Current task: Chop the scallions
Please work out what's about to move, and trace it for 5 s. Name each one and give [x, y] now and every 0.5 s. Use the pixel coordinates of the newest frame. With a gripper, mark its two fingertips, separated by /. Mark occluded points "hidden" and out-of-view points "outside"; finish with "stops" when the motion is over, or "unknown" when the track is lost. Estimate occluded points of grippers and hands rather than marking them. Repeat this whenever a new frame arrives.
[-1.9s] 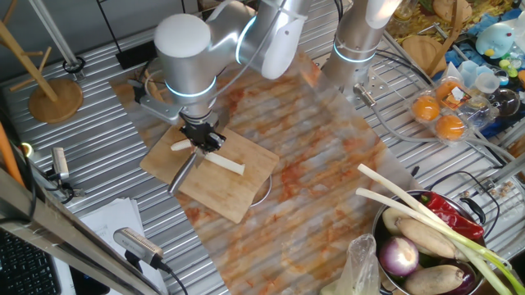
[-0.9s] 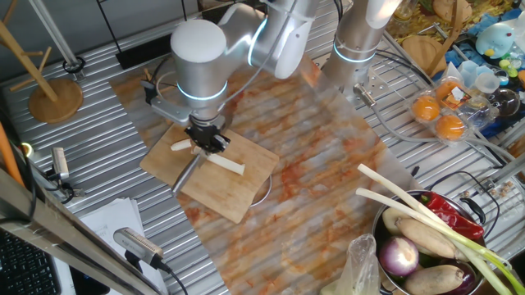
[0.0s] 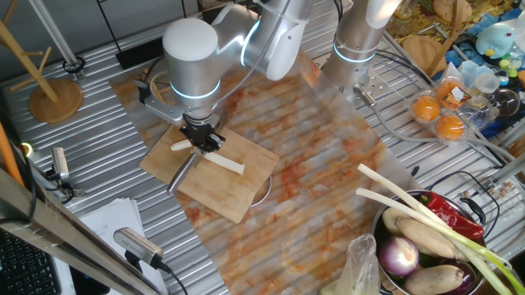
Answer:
steel kitchen knife: [195, 155] [194, 152] [192, 152] [191, 152] [191, 152] [189, 153] [185, 155] [186, 156] [194, 152] [193, 152] [188, 158]
gripper: [205, 152]/[204, 152] [204, 150]/[203, 150] [202, 151]/[201, 150] [200, 150]/[200, 150] [199, 150]/[199, 150] [198, 151]/[198, 151] [194, 154]/[193, 154] [193, 157]/[193, 157] [204, 149]/[203, 149] [201, 150]/[201, 150] [190, 163]/[190, 163]

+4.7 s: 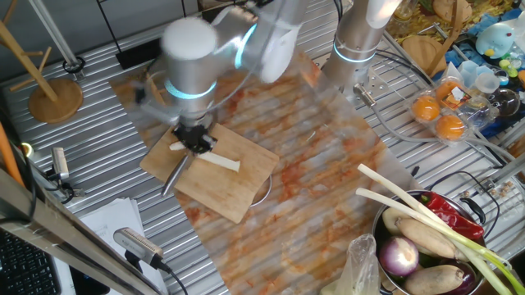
steel kitchen knife: [189, 156] [186, 159] [183, 162] [183, 163] [185, 163] [187, 163] [192, 161] [197, 158] [191, 161] [186, 163] [183, 165]
gripper: [196, 154]/[196, 154] [188, 166]/[188, 166] [190, 165]/[190, 165] [194, 161]/[194, 161] [192, 165]/[192, 165] [195, 164]/[194, 164] [201, 159]/[201, 159] [202, 158]/[202, 158] [202, 155]/[202, 155] [192, 164]/[191, 164] [190, 166]/[190, 166]

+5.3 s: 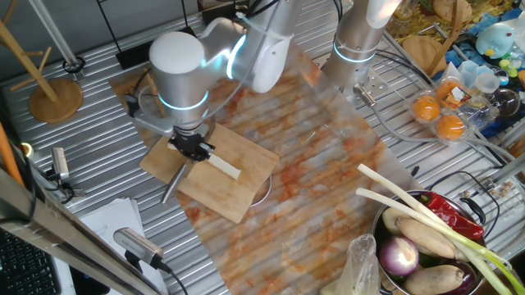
steel kitchen knife: [188, 162] [197, 155] [194, 155] [187, 160] [186, 162] [187, 162] [188, 161] [189, 161] [192, 160] [203, 154] [205, 152]
gripper: [195, 162]/[194, 162] [202, 154]/[202, 154] [199, 154]/[199, 154] [193, 161]/[193, 161] [193, 162]/[193, 162] [192, 161]/[191, 161] [191, 160]/[191, 160] [197, 156]/[197, 156] [201, 161]/[201, 161] [209, 156]/[209, 156] [211, 154]/[211, 154]

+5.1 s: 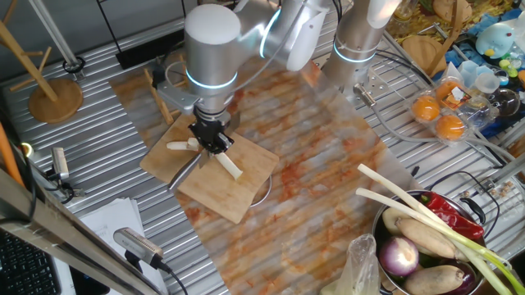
steel kitchen knife: [205, 152] [204, 153] [203, 155] [201, 156] [198, 160] [196, 164] [191, 167] [185, 169] [178, 163] [172, 158] [171, 145]
gripper: [211, 154]/[211, 154] [207, 158]/[207, 158] [206, 160]/[206, 160] [208, 159]/[208, 159] [213, 159]/[212, 159] [202, 169]/[201, 169] [191, 172]/[191, 172] [191, 171]/[191, 170] [187, 169]/[187, 169] [178, 164]/[178, 164] [175, 150]/[175, 150]

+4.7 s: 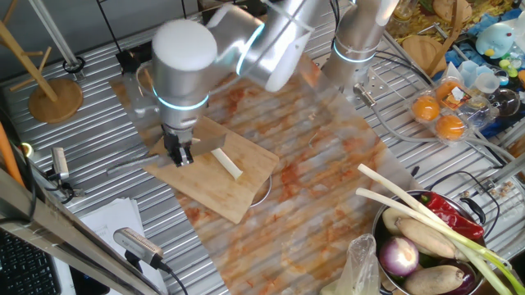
steel kitchen knife: [171, 157] [171, 137] [173, 123] [177, 120] [184, 122] [191, 125] [194, 129] [194, 136] [192, 140] [186, 144] [181, 148]
gripper: [176, 159]/[176, 159] [176, 140]/[176, 140] [177, 132]/[177, 131] [183, 127]/[183, 127] [187, 133]/[187, 133] [197, 132]/[197, 132] [197, 138]/[197, 138] [198, 142]/[198, 142] [195, 146]/[195, 145] [191, 149]/[191, 149] [185, 154]/[185, 154]

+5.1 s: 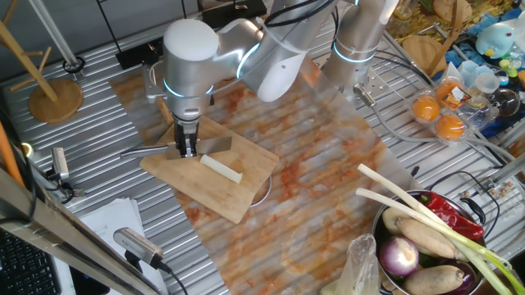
steel kitchen knife: [180, 149] [179, 152] [179, 158] [179, 160] [186, 166] [194, 179] [199, 193] [203, 193] [203, 193] [203, 193] [217, 190]
gripper: [184, 155]/[184, 154] [183, 158]/[183, 158] [183, 162]/[183, 162] [183, 161]/[183, 160] [192, 166]/[192, 166] [200, 182]/[199, 182] [206, 192]/[206, 192] [209, 193]/[209, 193] [209, 192]/[208, 192] [208, 192]/[208, 192] [224, 191]/[223, 191]

